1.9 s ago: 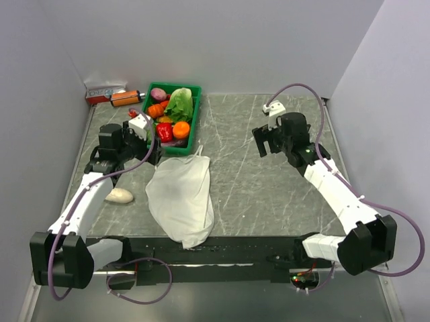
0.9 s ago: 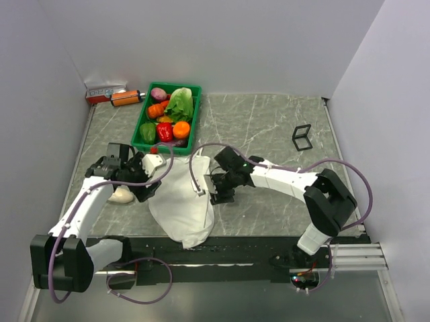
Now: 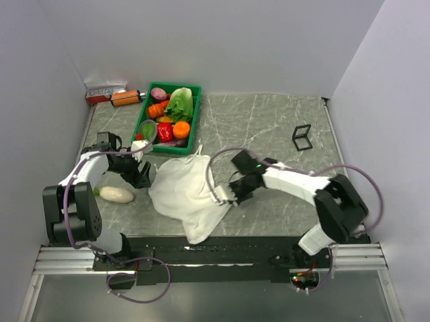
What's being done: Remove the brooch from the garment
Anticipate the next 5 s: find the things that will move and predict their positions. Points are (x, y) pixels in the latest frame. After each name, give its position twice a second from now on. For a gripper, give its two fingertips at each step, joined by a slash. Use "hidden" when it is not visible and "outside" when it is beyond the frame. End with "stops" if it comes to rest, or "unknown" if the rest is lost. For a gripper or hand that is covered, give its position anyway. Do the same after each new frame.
white camisole garment: (189, 196) (219, 189) (220, 188) (220, 188) (220, 189) (225, 190) (228, 189) stops
robot's left gripper: (140, 175)/(151, 185) (141, 161)/(154, 169) (131, 158)/(143, 152) (123, 157)/(135, 150) (126, 161)/(139, 154) (141, 149)/(154, 152) (189, 147)/(192, 160) (201, 147)/(203, 161) (204, 145)/(205, 152) (203, 136)/(203, 138) (205, 152)/(206, 159)
robot's right gripper: (234, 200)/(234, 200) (253, 168)/(252, 157) (189, 180)/(189, 172) (175, 182)/(177, 174) (172, 184)/(173, 182) (192, 167)/(192, 167) (231, 168)/(231, 168) (243, 175)/(243, 175) (243, 176)/(243, 176) (250, 169)/(250, 169) (250, 168)/(250, 168)

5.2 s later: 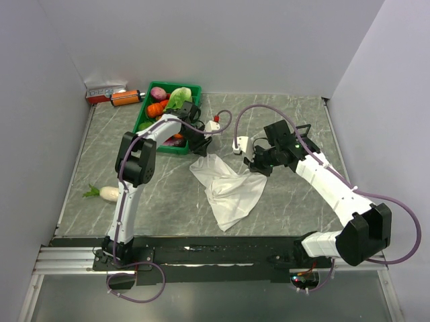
white camisole garment: (228, 189) (228, 189) (219, 170) (204, 142) (202, 146) (201, 148) (201, 148) (201, 148) (201, 148) (200, 148) (206, 142)
robot's left gripper: (206, 152)/(206, 156) (206, 156)/(206, 156) (197, 111)/(197, 111) (192, 105)/(192, 105) (180, 128)/(180, 128) (174, 128)/(174, 128) (177, 140)/(177, 140) (175, 147)/(175, 147) (176, 139)/(176, 139) (175, 140)/(175, 140) (175, 125)/(175, 125)
robot's right gripper: (251, 170)/(251, 170) (251, 168)/(251, 168) (272, 131)/(272, 131) (251, 139)/(255, 136) (217, 142)/(220, 139) (218, 153)/(220, 150) (252, 181)/(254, 178) (227, 141)/(230, 133) (217, 145)/(216, 136) (213, 140)/(213, 136) (232, 119)/(232, 119)

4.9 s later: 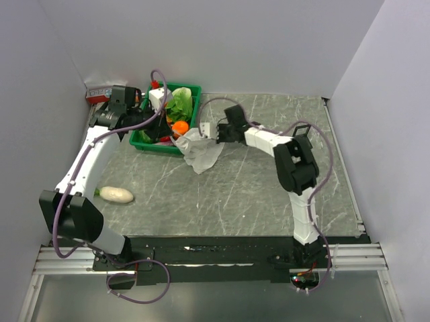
white camisole garment: (200, 148) (223, 126) (236, 129) (234, 166) (226, 193) (226, 194) (226, 194) (227, 194) (230, 193) stops
small metallic brooch: hidden (242, 117) (258, 129) (255, 168) (242, 181) (241, 182) (241, 182) (244, 181) (251, 182) stops
robot's left gripper: (174, 133)/(174, 133) (178, 89)/(178, 89) (180, 81)/(180, 81) (192, 101)/(192, 101) (200, 132)/(206, 135) (221, 149)/(224, 155) (228, 167)/(231, 170) (226, 170)/(229, 172) (227, 163)/(231, 165) (218, 153)/(222, 154) (214, 152)/(217, 152)
robot's right gripper: (222, 134)/(222, 134) (259, 86)/(259, 86) (289, 99)/(289, 99) (280, 137)/(280, 137) (251, 149)/(255, 145) (250, 171)/(255, 167) (246, 185)/(251, 184) (258, 185)/(258, 185) (261, 181)/(264, 181) (247, 172)/(248, 170) (250, 176)/(250, 175)

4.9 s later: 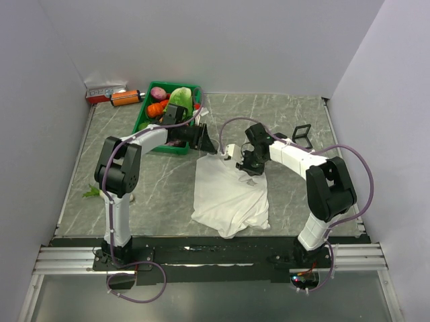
robot's left gripper: (214, 152)/(217, 153) (213, 152)/(217, 153) (212, 152)/(216, 153) (212, 152)/(216, 153) (219, 156)/(222, 160) (213, 169)/(217, 173) (209, 173)/(213, 176) (207, 176)/(211, 179) (206, 177)/(210, 180) (198, 151)/(203, 154) (196, 155)/(200, 159)
robot's right gripper: (250, 175)/(250, 174) (250, 181)/(251, 178) (251, 181)/(251, 178) (251, 181)/(251, 181) (248, 172)/(248, 172) (246, 176)/(247, 169) (242, 178)/(242, 172) (245, 158)/(245, 158) (253, 153)/(255, 146) (247, 180)/(247, 173) (248, 180)/(247, 175)

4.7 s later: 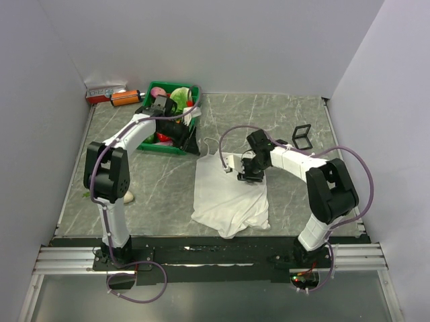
robot's left gripper: (196, 151)/(200, 155) (195, 154)/(200, 158) (196, 154)/(201, 158) (220, 159)/(222, 167) (229, 167)/(229, 176) (236, 168)/(235, 177) (240, 167)/(239, 174) (238, 173)/(238, 173) (222, 181)/(222, 181) (219, 186)/(219, 186) (219, 193)/(219, 193)
robot's right gripper: (249, 182)/(248, 175) (247, 180)/(246, 175) (245, 177)/(245, 177) (241, 174)/(241, 174) (241, 171)/(241, 171) (241, 172)/(241, 172) (241, 171)/(241, 171) (241, 171)/(241, 171) (244, 180)/(245, 175) (237, 185)/(238, 182) (233, 183)/(234, 181)

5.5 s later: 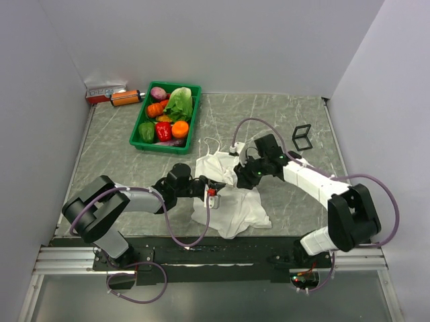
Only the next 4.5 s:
robot's left gripper: (225, 185)/(225, 185) (226, 185)/(226, 185) (225, 184)/(225, 184) (225, 184)/(225, 184) (225, 184)/(225, 184) (225, 183)/(225, 183) (220, 183)/(220, 183) (217, 185)/(217, 185) (213, 186)/(213, 186) (212, 174)/(212, 174)
robot's right gripper: (237, 186)/(240, 180) (233, 190)/(235, 178) (229, 191)/(229, 182) (228, 191)/(228, 183) (228, 189)/(228, 183) (228, 186)/(228, 184) (233, 190)/(234, 178) (232, 192)/(233, 185) (227, 175)/(229, 168) (228, 183)/(230, 171)

